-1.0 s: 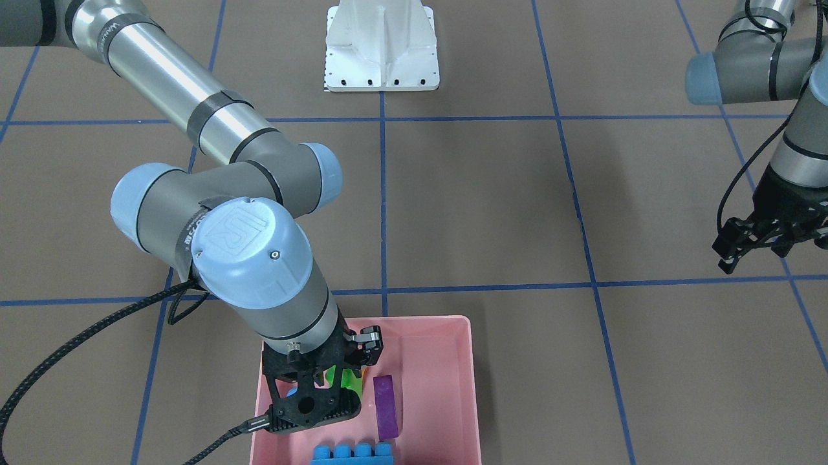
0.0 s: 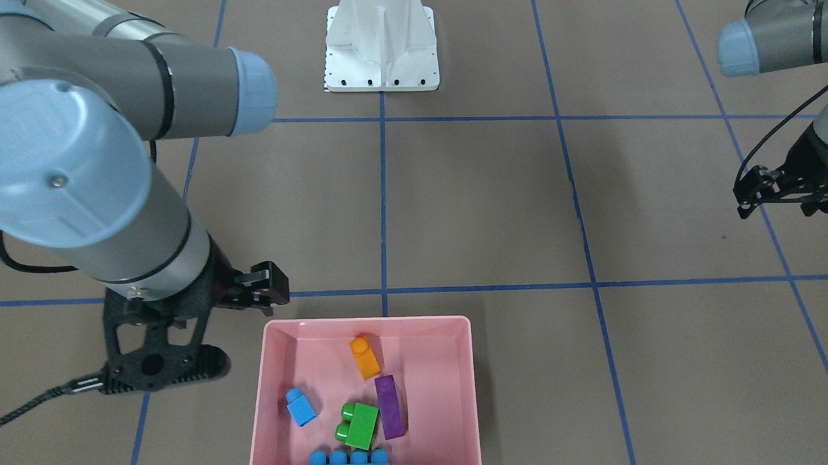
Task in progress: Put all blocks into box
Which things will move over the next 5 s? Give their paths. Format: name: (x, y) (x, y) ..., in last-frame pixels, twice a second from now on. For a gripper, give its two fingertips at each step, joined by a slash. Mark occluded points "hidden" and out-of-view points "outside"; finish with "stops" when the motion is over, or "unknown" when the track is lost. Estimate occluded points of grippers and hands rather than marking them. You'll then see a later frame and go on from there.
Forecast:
robot's left gripper: (801, 213)/(742, 215) outside/(787, 170) outside/(822, 149) outside outside outside stops
robot's right gripper: (269, 308)/(192, 320) (96, 266)/(20, 284) outside outside outside outside outside outside outside outside outside

